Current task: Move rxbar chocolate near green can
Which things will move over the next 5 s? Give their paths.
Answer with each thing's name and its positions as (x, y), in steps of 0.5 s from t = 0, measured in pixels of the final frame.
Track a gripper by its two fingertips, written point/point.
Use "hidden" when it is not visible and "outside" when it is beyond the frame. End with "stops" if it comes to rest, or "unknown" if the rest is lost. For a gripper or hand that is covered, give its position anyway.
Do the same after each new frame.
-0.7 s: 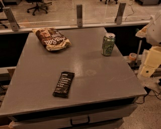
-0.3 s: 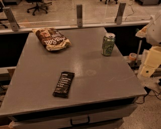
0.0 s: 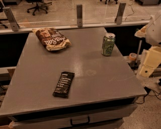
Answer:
black RXBAR chocolate bar: (64, 84) (64, 84) (64, 84) (64, 84) (64, 84) (64, 84) (63, 84) (63, 84) (63, 82) (64, 81) (77, 67)
white robot gripper with yellow fingers: (140, 78)/(135, 35) (117, 86)/(110, 47) (103, 91)/(96, 53) (94, 93)/(88, 56) (85, 95)/(79, 59) (76, 95)/(73, 63) (67, 94)/(67, 67) (61, 92)/(63, 71) (60, 90)/(62, 71) (61, 87)/(64, 70) (74, 74)/(77, 55)

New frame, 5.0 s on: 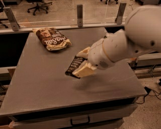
black RXBAR chocolate bar: (77, 67) (81, 62) (91, 57) (104, 53) (115, 52) (116, 52) (118, 52) (118, 55) (116, 56) stops
white robot gripper with yellow fingers: (74, 74)/(77, 55) (78, 69)/(81, 50) (88, 63)/(92, 45) (101, 59)/(106, 42) (112, 56)/(117, 42) (114, 55)/(118, 44) (116, 52)/(118, 47) (114, 54)/(115, 52) (110, 61)/(117, 49) (109, 66)/(122, 41) (117, 58)/(130, 28)

